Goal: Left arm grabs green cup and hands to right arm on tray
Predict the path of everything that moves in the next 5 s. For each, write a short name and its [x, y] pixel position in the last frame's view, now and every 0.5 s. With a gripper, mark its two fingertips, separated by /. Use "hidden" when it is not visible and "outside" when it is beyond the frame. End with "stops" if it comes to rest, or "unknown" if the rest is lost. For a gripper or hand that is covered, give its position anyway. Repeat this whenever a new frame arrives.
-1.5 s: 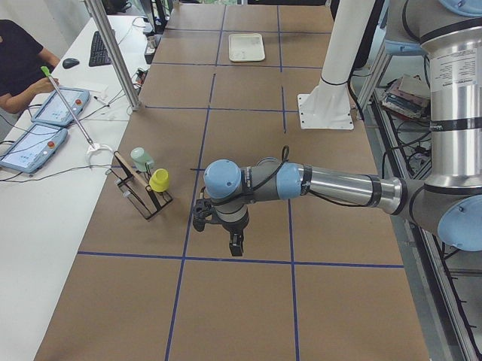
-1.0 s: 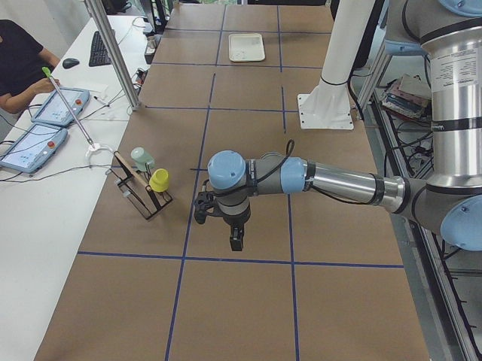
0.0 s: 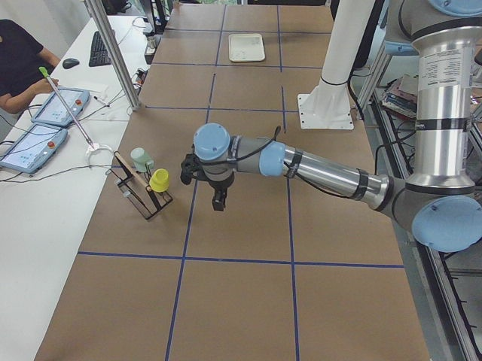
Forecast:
pale green cup: [142, 159] [142, 159] [142, 159] [142, 159] [142, 159] [142, 159] [142, 159] [142, 159] [138, 151] [140, 141] [174, 116]
robot's left gripper: [222, 205]/[227, 181] [181, 163]/[185, 142] [158, 153]/[162, 135] [143, 153]/[146, 137] [136, 159]/[140, 143] [138, 162]/[142, 147] [139, 164]/[143, 150] [137, 164]/[141, 151] [134, 158]/[137, 147] [134, 146]/[137, 133] [166, 119]/[166, 105]

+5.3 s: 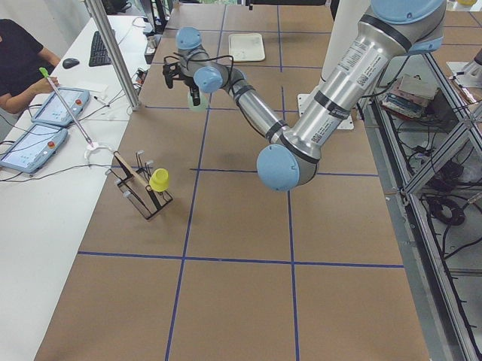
pale green cup: [197, 100] hidden hidden hidden hidden [268, 39] [269, 36] stops
robot's left gripper: [197, 104]/[195, 92] [231, 83]/[228, 71] [254, 68]/[252, 55] [261, 56]/[257, 45] [267, 52]/[261, 42] [270, 50]/[264, 40] [271, 48]/[264, 38] [271, 46]/[264, 36] stops
robot's right gripper: [251, 12]/[247, 8] [248, 18]/[245, 17] [244, 20]/[243, 24] [252, 13]/[251, 23] [262, 8]/[261, 23] [265, 8]/[265, 25] [268, 10]/[267, 28] [270, 12]/[270, 30] [272, 15]/[272, 33] [273, 22]/[272, 31] [272, 25]/[272, 30]

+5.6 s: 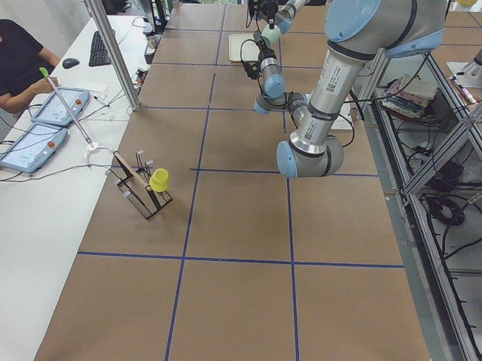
pale green cup: [271, 35] [269, 37] [253, 37] [234, 38] [226, 33] [238, 19] [245, 24] [250, 33] [250, 40] stops
robot's left gripper: [266, 45]/[258, 32] [257, 50]/[248, 35] [237, 64]/[230, 47] [226, 93]/[222, 74] [215, 118]/[215, 103] [209, 124]/[212, 112] [212, 130]/[217, 117] [216, 132]/[221, 118] stops
robot's right gripper: [272, 28]/[272, 30] [270, 29]/[270, 31] [256, 33]/[256, 34] [231, 41]/[231, 41] [224, 35]/[225, 35] [239, 23]/[239, 22] [249, 25]/[249, 24] [255, 37]/[255, 36] [254, 41]/[253, 41] stops

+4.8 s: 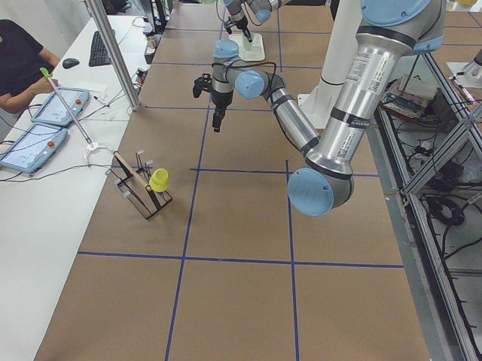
robot's left gripper: [217, 132]/[222, 117] [217, 131]/[222, 117] [218, 132]/[223, 117] [220, 153]/[228, 137] [222, 197]/[233, 177] [225, 235]/[234, 211] [230, 247]/[238, 222] stops
robot's right gripper: [251, 43]/[251, 42] [251, 43]/[249, 40] [244, 28]/[242, 21] [245, 7]/[245, 1] outside outside outside stops

